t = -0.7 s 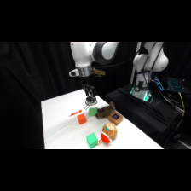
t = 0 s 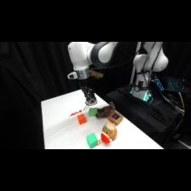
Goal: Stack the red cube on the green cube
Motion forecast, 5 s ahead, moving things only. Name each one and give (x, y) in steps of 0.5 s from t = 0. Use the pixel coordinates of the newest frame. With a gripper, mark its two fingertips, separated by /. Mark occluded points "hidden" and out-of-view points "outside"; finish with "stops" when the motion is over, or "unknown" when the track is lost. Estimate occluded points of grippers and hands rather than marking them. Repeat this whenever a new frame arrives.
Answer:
red cube: (82, 119) (82, 119) (82, 119) (82, 119) (82, 119) (82, 119) (82, 119) (81, 119) (81, 117) (85, 117) (88, 120)
gripper: (86, 97)/(92, 102) (81, 99)/(86, 105) (79, 106)/(82, 112) (78, 109)/(80, 117) (79, 113)/(82, 120) (80, 114)/(83, 122) (81, 117)/(83, 122) (81, 118)/(82, 122) (81, 116)/(83, 120) (84, 115)/(86, 120) (87, 118)/(90, 123)

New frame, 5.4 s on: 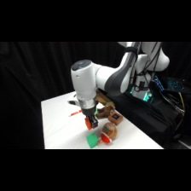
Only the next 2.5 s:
red cube: (90, 123) (93, 128) (93, 132) (92, 135) stops
gripper: (89, 121)/(93, 127) (92, 126)/(96, 132) (91, 130)/(95, 136) (90, 132)/(94, 139) (89, 131)/(95, 141) (89, 129)/(96, 141)

